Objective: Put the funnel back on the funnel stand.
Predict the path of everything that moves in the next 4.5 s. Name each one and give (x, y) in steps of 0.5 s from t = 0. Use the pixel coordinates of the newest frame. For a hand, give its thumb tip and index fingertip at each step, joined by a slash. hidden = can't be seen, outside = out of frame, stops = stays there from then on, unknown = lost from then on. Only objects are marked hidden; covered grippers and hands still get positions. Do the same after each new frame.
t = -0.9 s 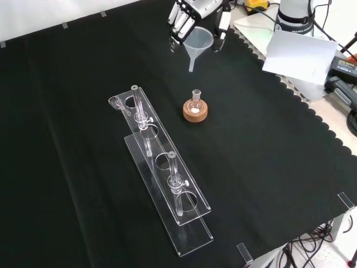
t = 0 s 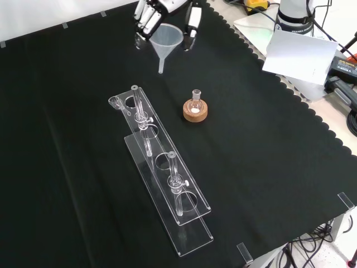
translucent plastic funnel: (166, 44) (153, 53) (139, 63) (134, 70) (132, 75) (132, 81) (133, 85) (132, 89) (132, 93) (132, 95)
five-fingered robot hand: (186, 49)/(141, 45) (174, 58)/(129, 55) (161, 67)/(116, 66) (155, 74)/(111, 74) (153, 79)/(109, 80) (153, 86)/(110, 88) (154, 89)/(109, 91) (162, 79)/(115, 79) (171, 66)/(122, 63) (178, 55)/(128, 51)

